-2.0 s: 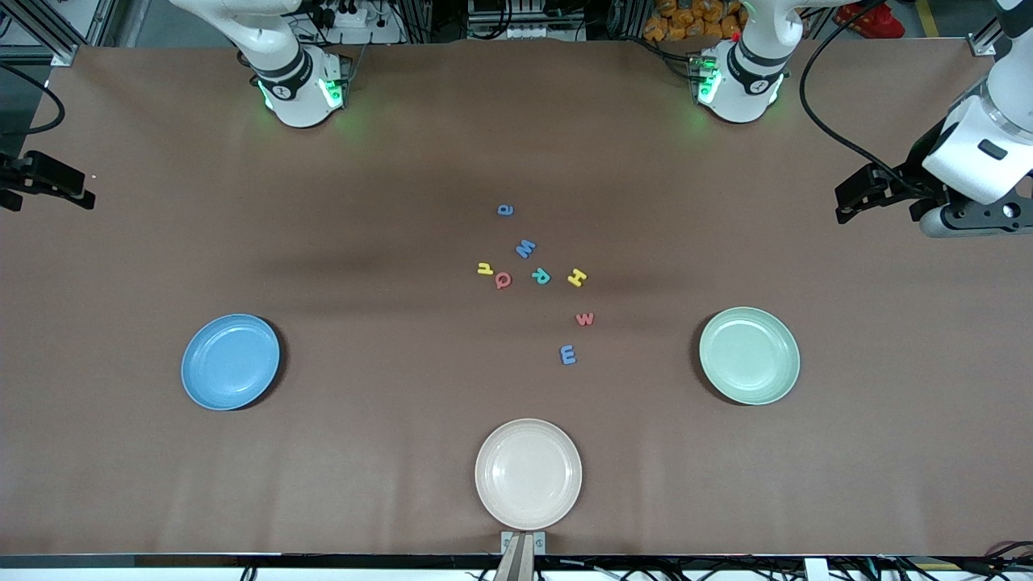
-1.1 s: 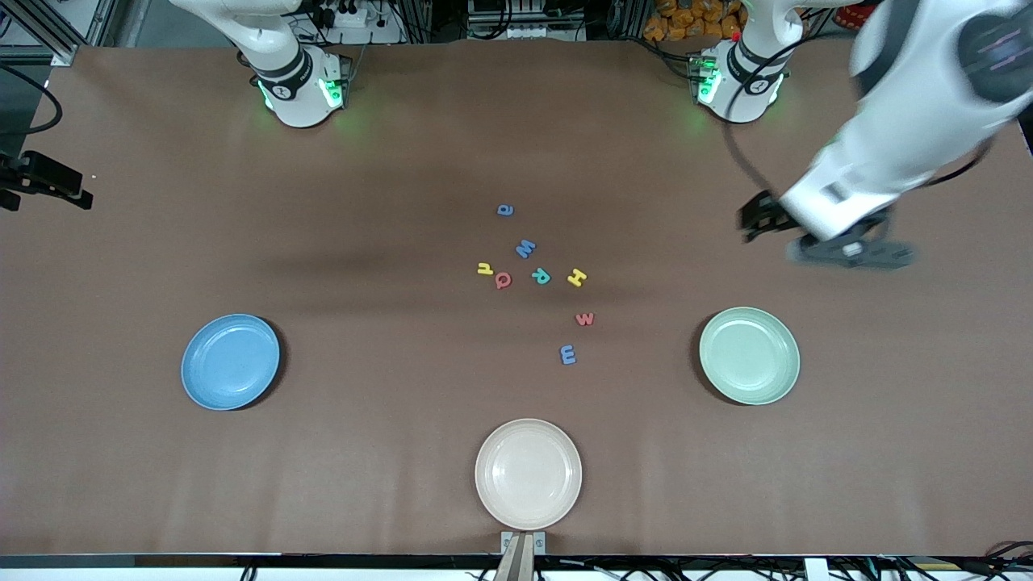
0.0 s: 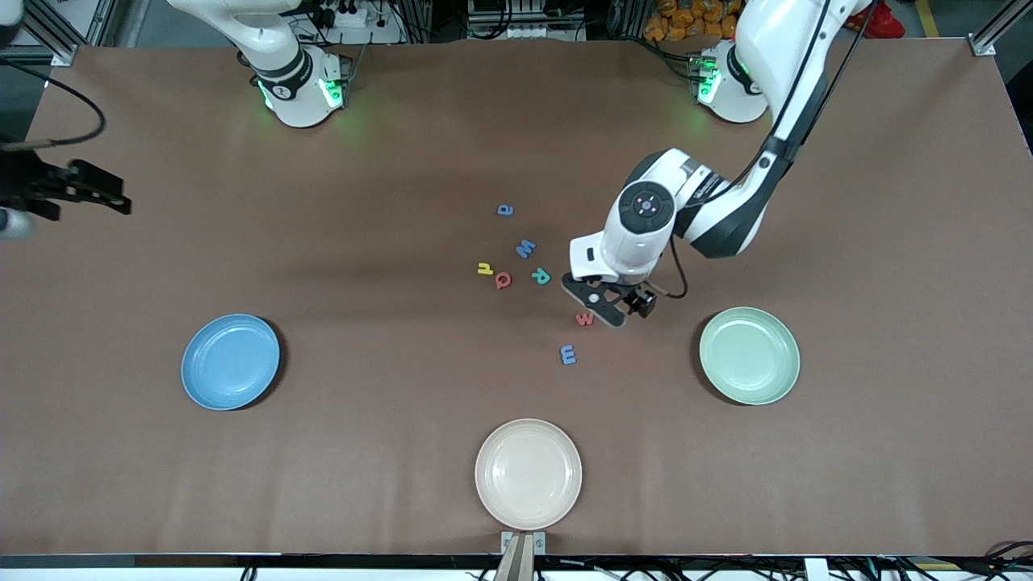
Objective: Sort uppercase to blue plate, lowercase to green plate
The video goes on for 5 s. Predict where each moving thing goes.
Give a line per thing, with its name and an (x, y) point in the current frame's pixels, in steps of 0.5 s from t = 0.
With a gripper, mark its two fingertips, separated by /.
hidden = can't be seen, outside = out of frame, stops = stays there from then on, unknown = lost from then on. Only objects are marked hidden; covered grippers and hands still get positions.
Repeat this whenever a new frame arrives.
red letter w: (584, 320) hidden (584, 320) (584, 320) hidden hidden hidden hidden (704, 374) hidden hidden
robot's left gripper: (594, 282)/(629, 310) (593, 291)/(613, 328) (585, 298)/(601, 337) (583, 299)/(594, 337) (579, 303)/(586, 335) (580, 307)/(585, 336) (581, 308)/(586, 335) (581, 316)/(584, 331) (637, 346)/(642, 358) (749, 361)/(758, 372) (788, 354)/(798, 363)
robot's right gripper: (66, 216)/(131, 210) (154, 251)/(212, 238) (238, 291)/(290, 274) (257, 311)/(306, 295) (315, 330)/(360, 311) (314, 330)/(359, 312) (311, 332)/(356, 314) (311, 332)/(356, 315) (355, 318)/(400, 302) (427, 310)/(471, 297) (514, 302)/(553, 279)

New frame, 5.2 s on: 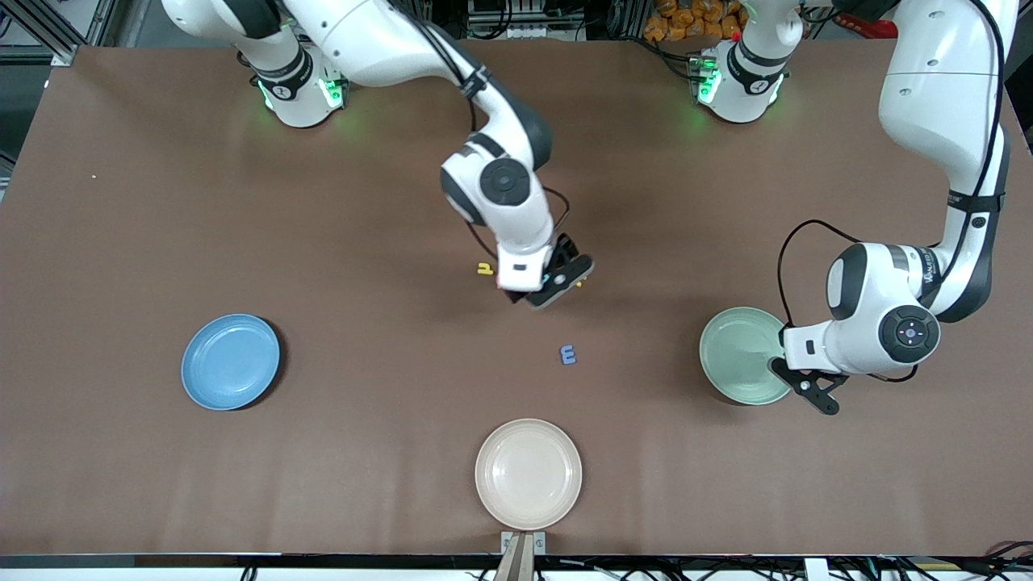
robot's left gripper: (788, 353)/(799, 362) (772, 353)/(784, 360) (750, 349)/(767, 359) (745, 351)/(786, 374) (755, 366)/(799, 389) (764, 369)/(810, 393) (765, 370)/(811, 393) (754, 370)/(800, 391) (699, 367)/(747, 376) (597, 353)/(644, 350) (563, 353)/(609, 348)
robot's right gripper: (527, 297)/(563, 271) (565, 264)/(591, 234) (562, 276)/(587, 247) (563, 285)/(588, 256) (562, 289)/(588, 261) (564, 289)/(587, 262) (574, 287)/(583, 275) (566, 282)/(575, 271) (515, 278)/(528, 270) (378, 303)/(395, 298) (252, 325)/(268, 322)

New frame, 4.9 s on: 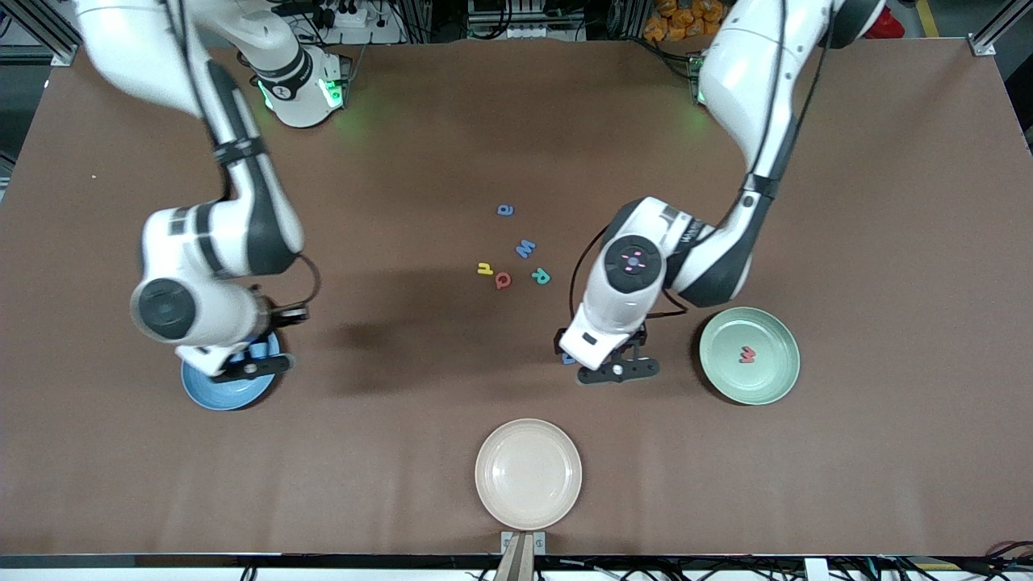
robot's left gripper: (571, 354)/(618, 348) (549, 363)/(593, 356) (549, 364)/(590, 354) (553, 363)/(590, 352) (555, 362)/(589, 352) (558, 361)/(585, 353) (558, 360)/(584, 353) (560, 360)/(583, 354) (563, 360)/(580, 355) (566, 361)/(578, 357) (595, 376)/(609, 374)
robot's right gripper: (279, 321)/(296, 318) (219, 336)/(234, 332) (205, 346)/(235, 338) (194, 350)/(239, 340) (226, 344)/(268, 337) (234, 336)/(277, 330) (288, 321)/(330, 310) (385, 297)/(428, 284) (440, 280)/(483, 278) (465, 281)/(506, 282) (478, 279)/(517, 280)

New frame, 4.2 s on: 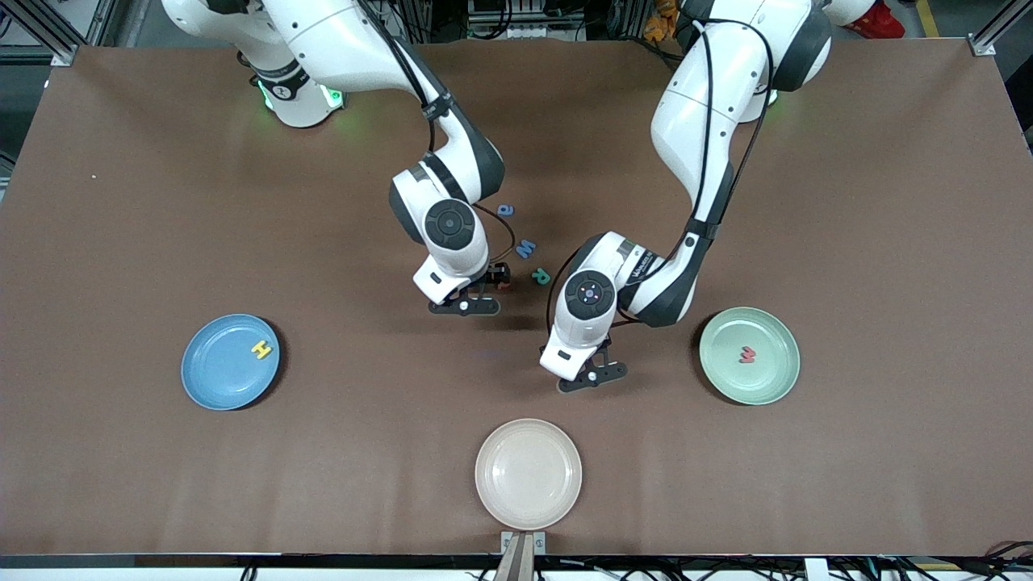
robot's left gripper: (564, 359)/(579, 355) (570, 367)/(583, 364) (627, 381)/(642, 382) (736, 383)/(750, 387) (764, 367)/(777, 372) (736, 362)/(767, 374) (677, 350)/(723, 359) (634, 334)/(681, 338) (569, 302)/(614, 300) (542, 295)/(585, 286) (506, 283)/(545, 270)
robot's right gripper: (451, 282)/(493, 282) (474, 280)/(514, 281) (479, 280)/(519, 281) (483, 277)/(522, 279) (485, 277)/(522, 279) (496, 280)/(513, 281) (484, 284)/(499, 285) (434, 294)/(451, 295) (338, 319)/(355, 317) (235, 341)/(251, 334) (197, 346)/(216, 336)

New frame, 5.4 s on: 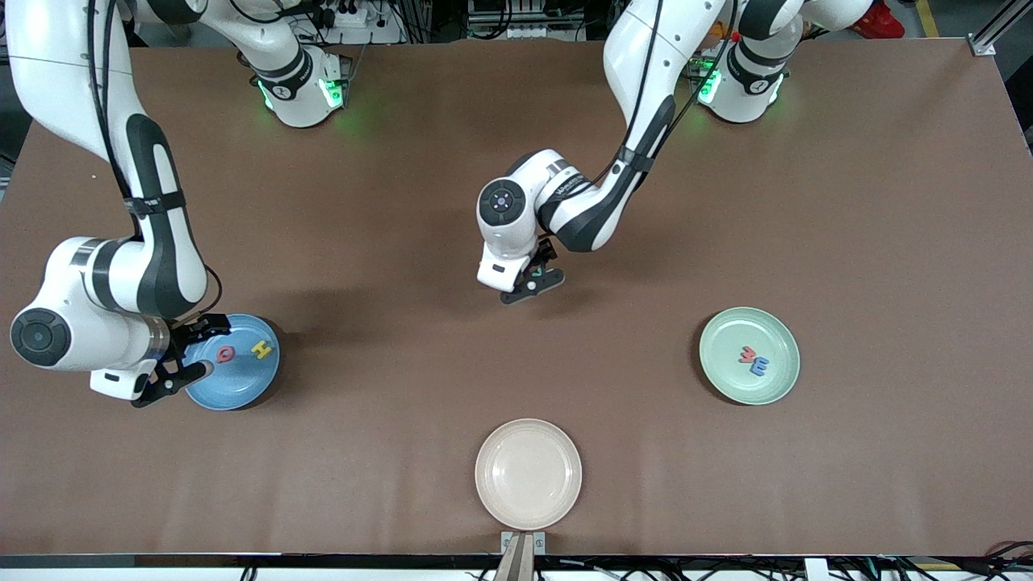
robot's left gripper: (502, 281)/(539, 264) (490, 272)/(525, 251) (479, 279)/(507, 251) (480, 289)/(499, 255) (482, 289)/(497, 254) (481, 285)/(492, 249) (481, 281)/(489, 249) (482, 278)/(488, 255) (484, 273)/(488, 263) (511, 294)/(517, 283) (609, 319)/(621, 311)
robot's right gripper: (184, 352)/(225, 331) (190, 353)/(231, 330) (198, 354)/(238, 331) (198, 355)/(239, 333) (198, 356)/(238, 333) (197, 356)/(238, 333) (197, 356)/(238, 333) (197, 356)/(238, 333) (197, 356)/(238, 334) (216, 354)/(258, 333) (266, 342)/(308, 324)

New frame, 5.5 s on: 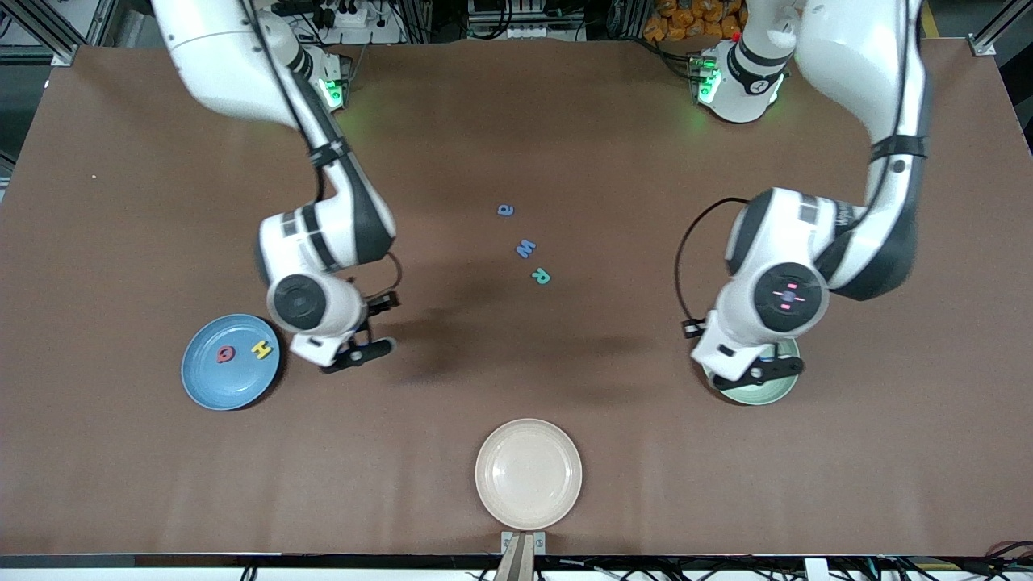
robot's left gripper: (708, 328)/(722, 325) (766, 343)/(781, 343) (770, 354)/(787, 357) (755, 353)/(802, 362) (746, 345)/(796, 357) (751, 335)/(802, 348) (752, 334)/(804, 347) (753, 333)/(804, 346) (743, 329)/(795, 343) (677, 302)/(727, 310) (587, 264)/(635, 261)
robot's right gripper: (342, 320)/(386, 305) (460, 271)/(502, 260) (494, 275)/(534, 261) (516, 283)/(554, 266) (516, 287)/(553, 270) (517, 283)/(554, 267) (526, 279)/(553, 267) (539, 276)/(550, 270) (528, 287)/(540, 283) (456, 318)/(470, 317) (358, 349)/(372, 351)

